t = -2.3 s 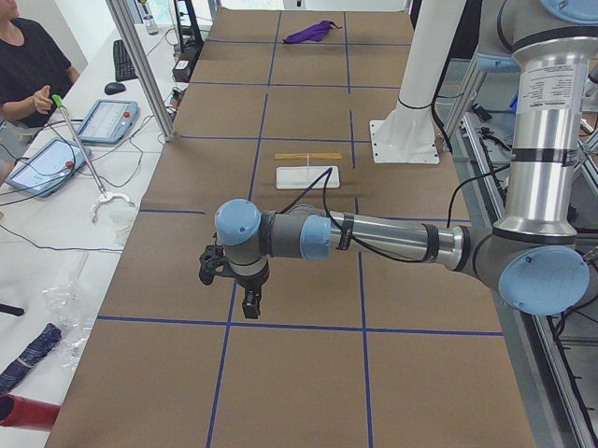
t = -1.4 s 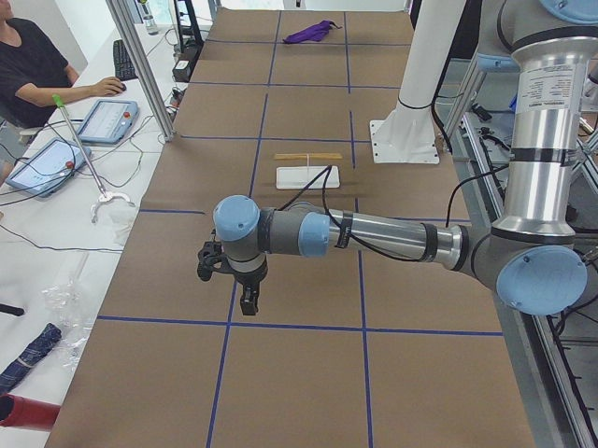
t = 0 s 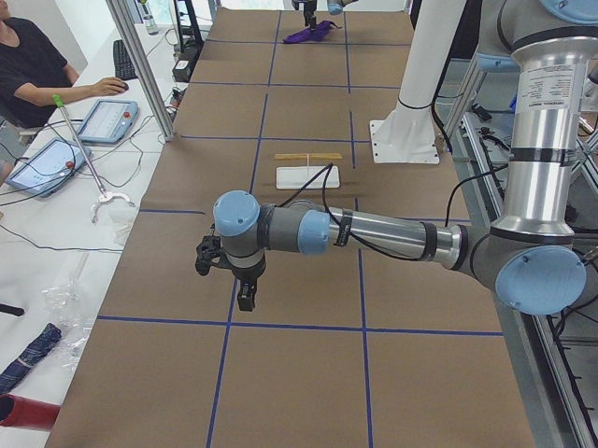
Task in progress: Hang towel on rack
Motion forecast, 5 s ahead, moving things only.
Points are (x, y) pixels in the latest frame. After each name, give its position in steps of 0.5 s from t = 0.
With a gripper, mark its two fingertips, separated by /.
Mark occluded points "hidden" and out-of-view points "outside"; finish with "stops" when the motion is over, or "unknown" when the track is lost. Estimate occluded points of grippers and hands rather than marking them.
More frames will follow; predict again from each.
purple towel: (311, 33) (310, 33) (310, 33) (298, 30) (281, 26) (272, 33) (274, 52) (275, 71) (276, 80) stops
robot's left gripper: (251, 305)/(257, 273) (251, 305)/(257, 273) (250, 304)/(257, 272) (249, 301)/(256, 269) (245, 294)/(253, 262) (221, 266)/(234, 237) (221, 204)/(231, 179) (247, 147)/(250, 123) (267, 113)/(261, 90) (270, 102)/(261, 79) (271, 94)/(265, 79)
robot's right gripper: (313, 33)/(309, 26) (316, 34)/(312, 27) (314, 34)/(313, 32) (308, 30)/(308, 29) (288, 13)/(287, 13) (268, 23)/(267, 22) (258, 45)/(258, 44) (271, 65)/(270, 65) (280, 69)/(279, 69) stops

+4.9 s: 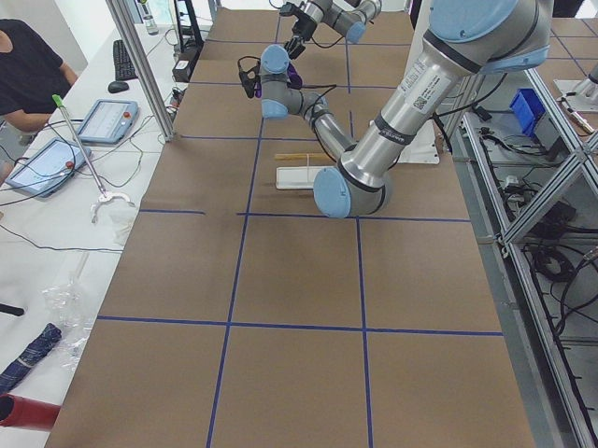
purple towel: (278, 82) (278, 83) (278, 84) (277, 90) (274, 97) (271, 105) (268, 97) (274, 95) (296, 104) (312, 113) (312, 130)
robot's left gripper: (271, 97)/(264, 78) (270, 85)/(269, 82) (270, 83)/(270, 82) (269, 82)/(269, 82) (268, 78)/(267, 78) (268, 72)/(267, 71) (259, 62)/(259, 61) (263, 60)/(263, 60) (284, 74)/(284, 74) (305, 94)/(305, 93) (300, 109)/(300, 109)
robot's right gripper: (283, 67)/(282, 67) (283, 67)/(282, 67) (285, 68)/(284, 68) (295, 66)/(287, 64) (298, 41)/(292, 37) (301, 28)/(296, 22) (301, 17)/(293, 7) (309, 6)/outside (312, 1)/outside stops

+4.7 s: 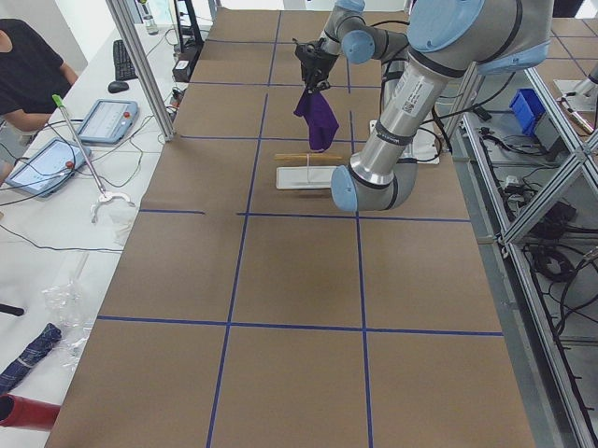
purple towel: (318, 118) (309, 139) (305, 152) (305, 159) (306, 165) stops
robot's left gripper: (305, 98)/(305, 97) (298, 120)/(297, 120) (298, 146)/(298, 145) (309, 165)/(309, 165) (319, 175)/(319, 175) (326, 178)/(316, 170) (326, 171)/(314, 158) (309, 160)/(303, 145) (279, 158)/(282, 140) (235, 203)/(247, 182) (240, 295)/(254, 266)

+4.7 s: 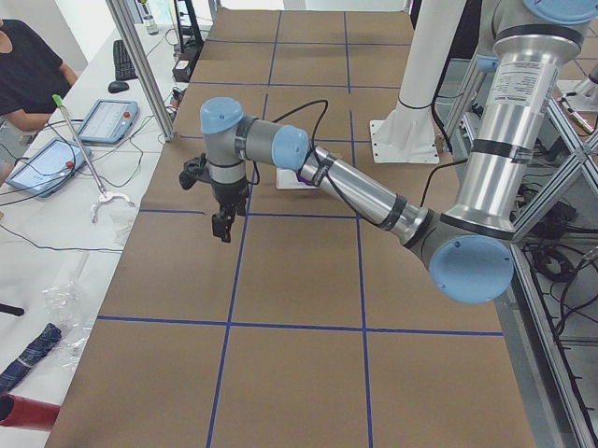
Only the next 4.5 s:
robot's left gripper: (228, 241)/(242, 217) (251, 320)/(265, 289) (257, 335)/(269, 303) (256, 334)/(267, 301) (255, 332)/(267, 300) stops

